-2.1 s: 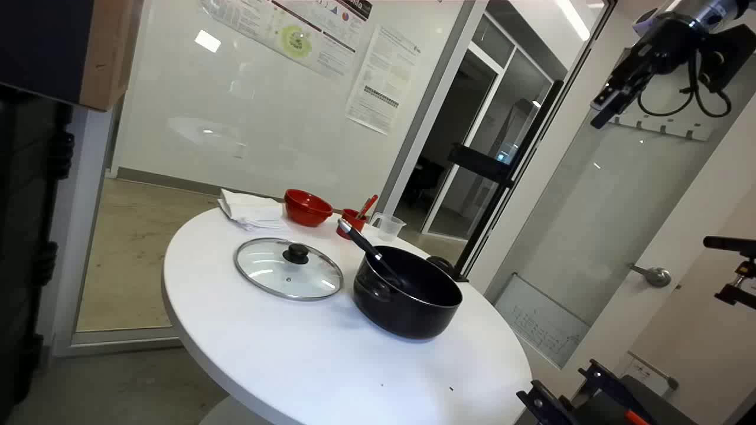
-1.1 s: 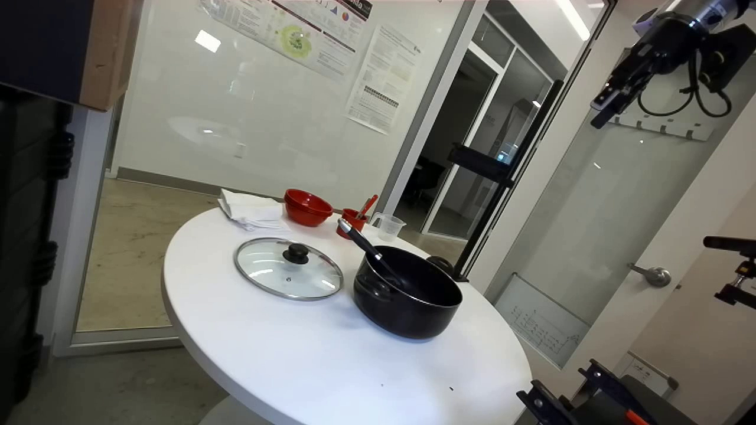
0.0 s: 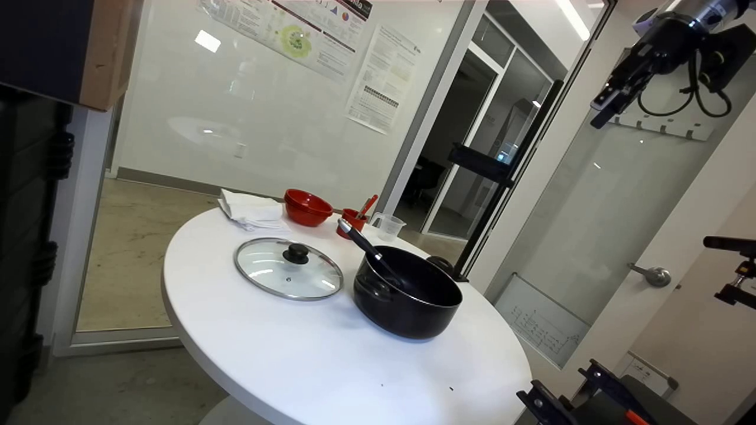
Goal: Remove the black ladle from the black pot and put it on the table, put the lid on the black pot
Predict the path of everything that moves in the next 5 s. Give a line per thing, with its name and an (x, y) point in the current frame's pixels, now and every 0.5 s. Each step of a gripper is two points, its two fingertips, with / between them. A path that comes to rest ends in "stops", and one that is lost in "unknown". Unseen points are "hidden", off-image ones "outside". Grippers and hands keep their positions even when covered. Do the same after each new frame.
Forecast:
gripper: (594, 127)/(593, 111) (594, 128)/(593, 112) (568, 141)/(567, 128) (563, 142)/(561, 130) (563, 142)/(561, 130) (563, 142)/(561, 130) (556, 139)/(558, 131) (507, 122)/(512, 122) (458, 139)/(461, 142) (455, 140)/(457, 142) (426, 157)/(430, 160)

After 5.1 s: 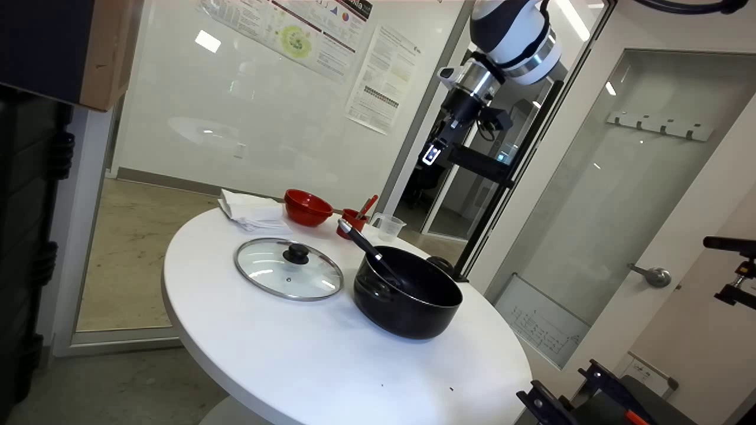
gripper: (421, 161)/(426, 164) (397, 190)/(404, 199) (386, 199)/(387, 215) (376, 209)/(370, 225) (368, 213)/(359, 229) (371, 224)/(362, 240) (354, 220)/(345, 234) (355, 211)/(347, 224) (357, 216)/(351, 230) (353, 218)/(347, 232) (348, 232)/(346, 240)

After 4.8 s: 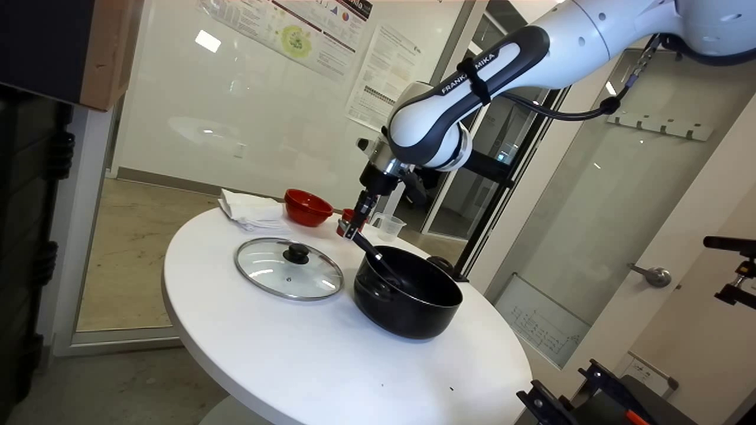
black ladle: (382, 268) (384, 264) (391, 249) (409, 220) (432, 202) (473, 209) (507, 220) (503, 251) (493, 266) (494, 283) (496, 299)
gripper: (350, 228)/(346, 239) (347, 232)/(345, 238) (351, 210)/(349, 215) (356, 163)/(354, 165) (401, 161)/(400, 164) (449, 168)/(446, 170) (479, 182)/(473, 183) (483, 212)/(475, 212) (471, 225)/(464, 226) (465, 237)/(458, 238) (473, 258)/(466, 258)

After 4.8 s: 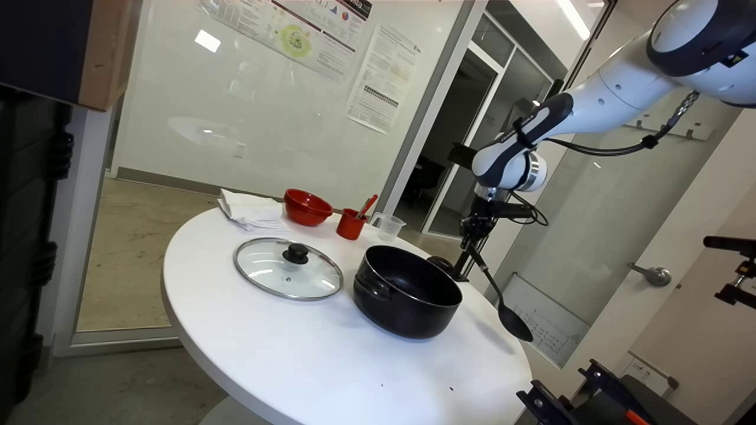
black ladle: (496, 294) (495, 306) (489, 312) (486, 313) (489, 321) (493, 331) stops
gripper: (471, 250)/(464, 251) (468, 263)/(462, 263) (462, 271)/(455, 272) (454, 277)/(447, 278) (457, 290)/(450, 290) (463, 298)/(455, 299) (469, 290)/(451, 290) (455, 255)/(437, 256) (426, 189)/(411, 191) (390, 139)/(379, 141) (373, 163)/(363, 167)

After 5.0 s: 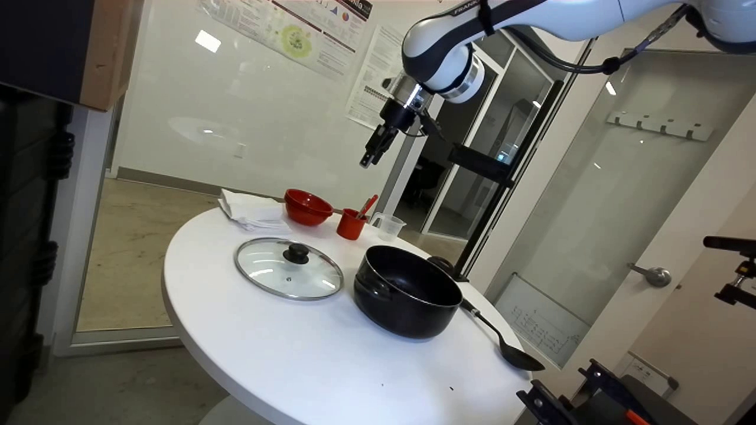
glass lid with black knob: (289, 268) (289, 268) (289, 268) (289, 268) (289, 268) (289, 268) (289, 268) (289, 268) (290, 266) (289, 263) (287, 218)
gripper: (373, 163)/(363, 167) (361, 180)/(353, 187) (361, 190)/(353, 195) (341, 212)/(333, 218) (313, 222)/(303, 232) (327, 230)/(318, 242) (321, 237)/(310, 250) (311, 242)/(300, 256) (306, 251)/(299, 260) (304, 250)/(298, 258) (297, 211)/(291, 216)

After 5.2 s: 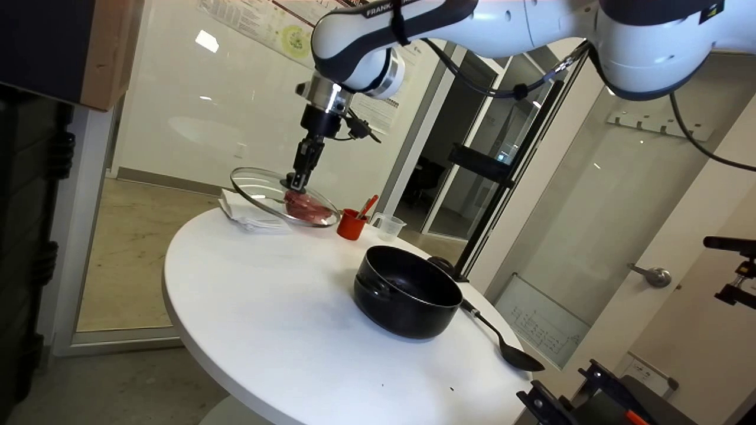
glass lid with black knob: (286, 196) (318, 167) (373, 171) (370, 186) (385, 251) (408, 258) (430, 264) (438, 263) (435, 272) (426, 269) (421, 268)
gripper: (302, 187)/(296, 191) (332, 157)/(328, 159) (384, 163)/(382, 164) (380, 174)/(379, 176) (391, 234)/(393, 239) (410, 250)/(413, 257) (436, 247)/(440, 254) (448, 245)/(450, 251) (443, 254)/(444, 262) (434, 250)/(434, 257) (428, 256)/(428, 263)

